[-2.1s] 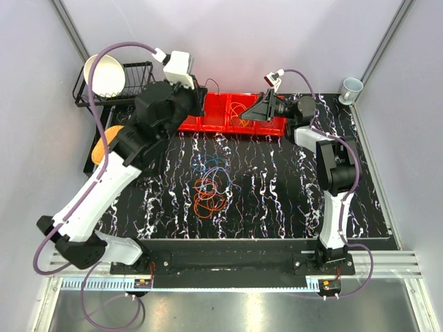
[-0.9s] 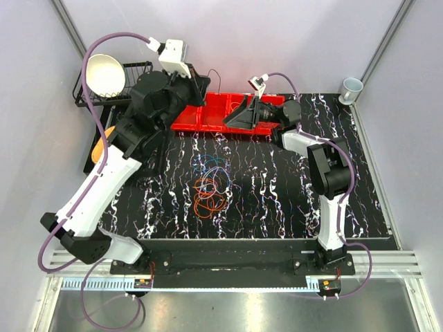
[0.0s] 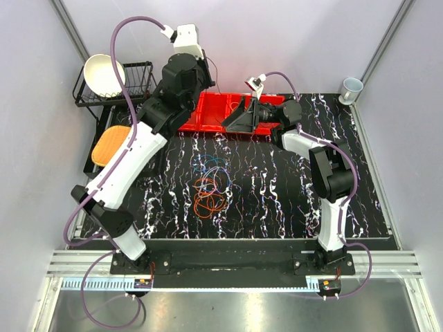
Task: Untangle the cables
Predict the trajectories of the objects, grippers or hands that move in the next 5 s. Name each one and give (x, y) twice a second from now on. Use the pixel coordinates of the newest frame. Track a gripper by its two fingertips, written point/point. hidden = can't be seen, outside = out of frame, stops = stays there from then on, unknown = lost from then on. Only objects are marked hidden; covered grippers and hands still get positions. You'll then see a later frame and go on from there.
black cable: (217, 93) (218, 93) (219, 105) (222, 128) (229, 133) (235, 131) (237, 128) (226, 115) (207, 76) (213, 75) (218, 78)
robot's left gripper: (205, 64)/(205, 64) (204, 63)/(204, 63) (192, 71)/(215, 67) (187, 108)/(210, 109) (213, 127)/(231, 132) (222, 126)/(234, 130) (226, 128)/(226, 128) (222, 110)/(222, 110) (198, 68)/(198, 68) (199, 71)/(199, 71) (205, 73)/(205, 73)
robot's right gripper: (225, 129)/(221, 124) (221, 128)/(220, 127) (220, 127)/(220, 127) (217, 124)/(217, 124) (218, 119)/(218, 119) (218, 119)/(218, 119) (218, 118)/(218, 118) (232, 108)/(234, 107) (237, 104)/(242, 107) (257, 106)/(269, 113) (282, 102)/(301, 110)

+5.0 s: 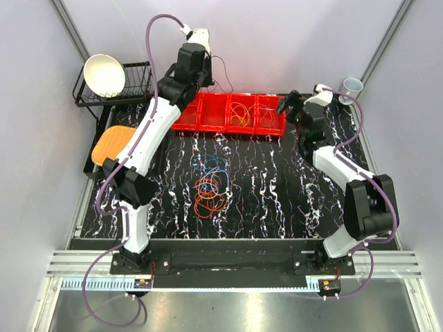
black cable: (219, 77) (209, 81) (213, 95) (214, 107) (215, 109) (215, 111) stops
robot's left gripper: (206, 73)/(206, 73) (207, 73)/(207, 73) (209, 84)/(209, 84) (210, 95)/(210, 95) (214, 102)/(214, 102) (212, 109)/(212, 109) (208, 111)/(219, 110) (188, 93)/(211, 92) (177, 139)/(201, 138) (180, 174)/(200, 174) (186, 180)/(203, 181)
robot's right gripper: (281, 100)/(300, 108) (281, 103)/(301, 111) (278, 103)/(298, 110) (277, 102)/(296, 109) (275, 103)/(295, 110) (274, 101)/(293, 108) (273, 102)/(292, 108) (271, 103)/(290, 109) (265, 104)/(284, 110) (262, 118)/(280, 124) (260, 121)/(278, 128)

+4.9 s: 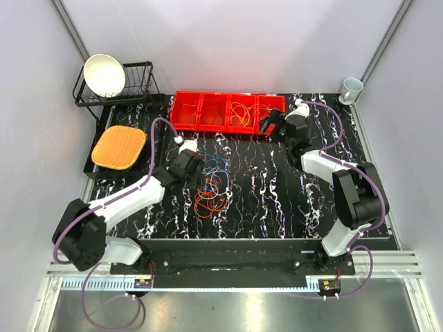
orange cable: (208, 198) (208, 198) (206, 168) (204, 139) (202, 171) (201, 175) (198, 160) (196, 151) (192, 146) (178, 135) (162, 129)
white cable: (213, 183) (213, 183) (211, 161) (208, 139) (207, 176) (205, 180) (200, 163) (198, 154) (198, 152) (199, 160) (197, 172)
blue cable: (210, 168) (210, 168) (213, 165) (216, 161) (221, 191) (218, 196) (212, 183) (208, 176) stops
robot's left gripper: (183, 179)/(201, 180) (189, 182)/(203, 184) (199, 177)/(199, 177) (194, 121)/(194, 121) (194, 151)/(194, 151) (190, 141)/(190, 141) (186, 119)/(186, 119) (185, 117)/(185, 117) (181, 113)/(181, 113) (125, 69)/(125, 69) (125, 70)/(125, 70)
robot's right gripper: (261, 122)/(278, 128) (259, 118)/(276, 125) (258, 118)/(275, 124) (257, 119)/(274, 125) (246, 120)/(262, 123) (231, 136)/(237, 132) (216, 148)/(219, 143) (206, 155)/(208, 153) (207, 152)/(207, 152) (210, 158)/(211, 158) (207, 162)/(216, 157)

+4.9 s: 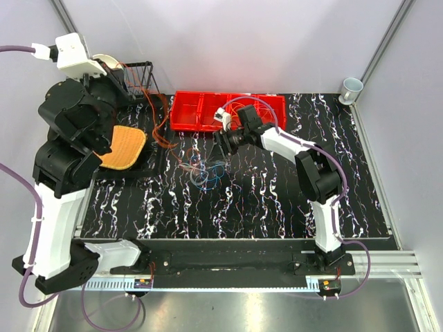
orange cable: (163, 127) (163, 133) (175, 136) (176, 137) (175, 140) (177, 142) (182, 145) (201, 153) (209, 159) stops
white cable: (201, 172) (191, 173) (192, 172) (192, 172) (192, 172) (192, 174) (195, 176) (205, 173) (206, 177) stops
robot's left gripper: (120, 69)/(120, 69) (145, 75)/(145, 75) (157, 77)/(157, 77) (157, 81)/(157, 81) (157, 87)/(157, 87) (158, 88)/(158, 88) (153, 103)/(153, 103) (180, 141)/(180, 141) (203, 141)/(203, 141) (199, 152)/(210, 152) (195, 153)/(210, 153)
robot's right gripper: (208, 162)/(215, 157) (208, 162)/(216, 156) (191, 153)/(197, 146) (174, 159)/(181, 153) (173, 156)/(182, 148) (171, 152)/(175, 149) (181, 146)/(181, 146) (201, 133)/(201, 133) (205, 137)/(205, 137) stops

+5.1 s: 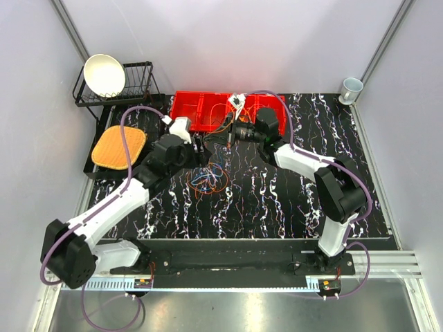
orange cable: (211, 158) (211, 158) (203, 144) (185, 115) (182, 119) (178, 108) (177, 96) (179, 86) (182, 87) (184, 102) (185, 108)
white cable: (206, 178) (205, 178) (202, 171) (195, 171) stops
robot's left gripper: (195, 153)/(211, 153) (209, 149)/(209, 149) (196, 134)/(196, 134) (162, 90)/(162, 90) (163, 89)/(163, 89) (162, 80)/(162, 80) (159, 70)/(159, 70) (166, 67)/(166, 67) (165, 49)/(165, 49) (171, 83)/(171, 83) (171, 97)/(171, 97)
robot's right gripper: (204, 138)/(204, 138) (204, 139)/(204, 139) (203, 140)/(208, 135) (199, 146)/(204, 144) (194, 151)/(202, 147) (242, 125)/(257, 125) (253, 127)/(267, 130) (253, 129)/(266, 134) (251, 129)/(263, 134) stops

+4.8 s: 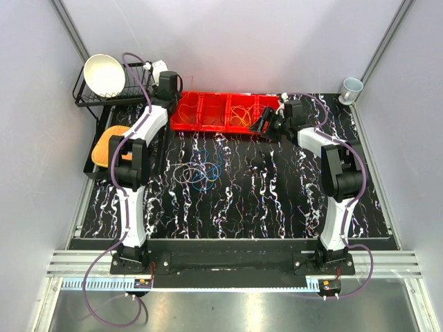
white cable: (194, 172) (194, 172) (194, 172) (194, 172) (194, 172) (194, 172) (194, 172) (194, 172) (199, 171) (222, 163) (206, 168)
blue cable: (206, 172) (206, 172) (206, 172) (206, 172) (206, 172) (206, 172) (206, 172) (207, 172) (210, 169) (223, 152) (204, 164)
robot's left gripper: (170, 94)/(170, 94) (174, 106)/(174, 106) (174, 113)/(182, 110) (162, 97)/(186, 87) (167, 169)/(189, 162) (196, 169)/(216, 168) (211, 162)/(229, 162) (215, 166)/(226, 166) (218, 165)/(218, 165) (214, 107)/(214, 107) (204, 113)/(204, 113)
robot's right gripper: (250, 130)/(261, 135) (251, 130)/(262, 136) (250, 130)/(261, 136) (250, 130)/(261, 136) (249, 131)/(260, 136) (239, 138)/(252, 140) (249, 135)/(263, 138) (254, 133)/(267, 137) (253, 133)/(266, 137) (253, 133)/(266, 137) (247, 131)/(259, 135)

